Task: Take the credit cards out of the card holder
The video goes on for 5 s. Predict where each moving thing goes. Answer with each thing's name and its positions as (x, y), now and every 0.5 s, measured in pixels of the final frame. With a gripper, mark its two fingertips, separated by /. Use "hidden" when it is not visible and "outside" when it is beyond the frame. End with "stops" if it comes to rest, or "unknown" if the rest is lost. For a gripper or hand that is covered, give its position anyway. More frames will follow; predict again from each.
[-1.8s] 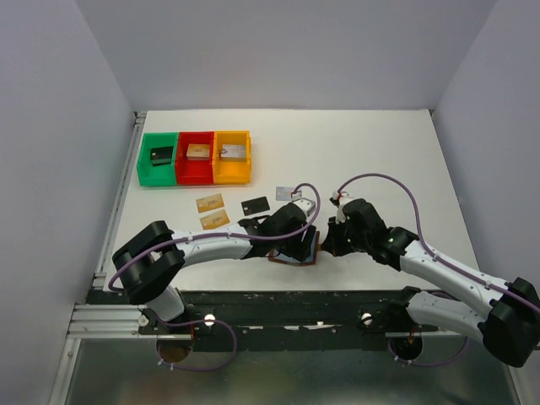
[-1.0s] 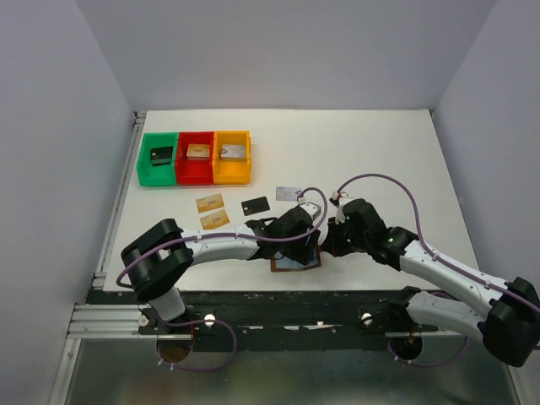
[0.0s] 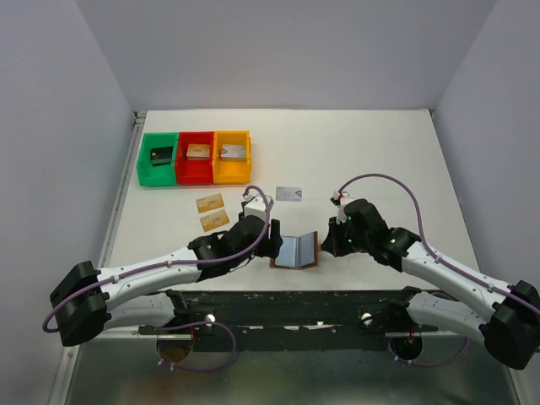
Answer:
robot's left gripper: (263, 236)/(283, 241) (292, 244)/(310, 252) (296, 245)/(314, 254) (294, 248)/(312, 257) (288, 246)/(307, 254) (285, 244)/(303, 252) (292, 245)/(310, 255) (292, 247)/(310, 257) (297, 249)/(315, 260) (293, 248)/(312, 258) (286, 244)/(305, 253)

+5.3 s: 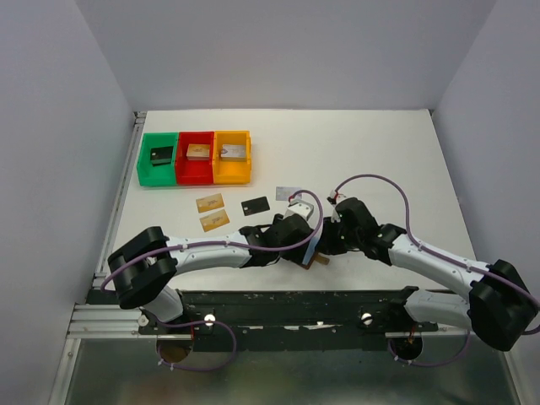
robot's left gripper: (284, 242)/(304, 251) (272, 240)/(293, 246) (253, 236)/(273, 238) (250, 234)/(270, 235) (250, 234)/(269, 235) (250, 234)/(270, 236) (263, 234)/(280, 236) (275, 240)/(277, 240) (273, 242)/(275, 242) (271, 244)/(273, 244) (268, 244)/(271, 244)
robot's right gripper: (316, 248)/(319, 247) (315, 248)/(318, 247) (310, 245)/(312, 245) (291, 251)/(294, 250) (290, 266)/(294, 265) (300, 262)/(304, 261) (302, 255)/(308, 253) (289, 239)/(295, 238) stops

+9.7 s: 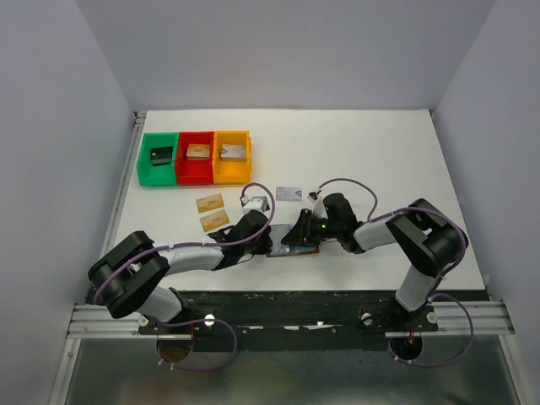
silver credit card: (280, 240) (278, 240) (279, 240) (279, 239) (280, 239) (281, 239) (282, 239) (283, 239) (285, 240) (289, 240) (295, 240)

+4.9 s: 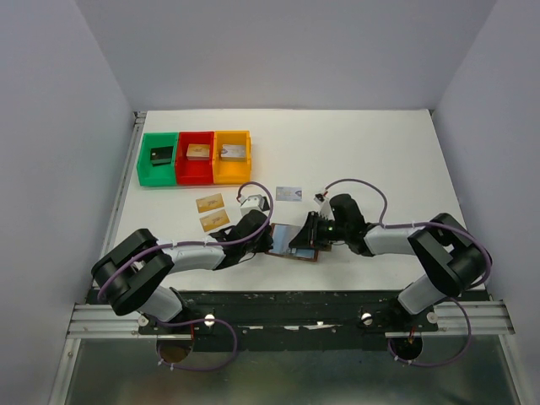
silver credit card: (294, 240) (302, 240) (310, 239) (314, 244) (303, 269) (303, 275) (304, 278) (297, 248) (285, 207) stops
robot's left gripper: (271, 240)/(272, 240) (271, 241)/(271, 241) (269, 247)/(269, 247) (262, 236)/(285, 240) (286, 242)/(291, 262) (292, 262)/(290, 275) (293, 269)/(292, 276) (292, 263)/(292, 263) (277, 204)/(277, 204) (277, 200)/(277, 200) (281, 203)/(281, 203)
robot's right gripper: (290, 245)/(293, 245) (300, 244)/(300, 244) (314, 246)/(314, 246) (318, 248)/(318, 248) (310, 274)/(310, 274) (311, 284)/(311, 284) (310, 282)/(310, 282) (310, 278)/(314, 264) (325, 242)/(337, 232) (319, 243)/(331, 234) (318, 245)/(329, 237)

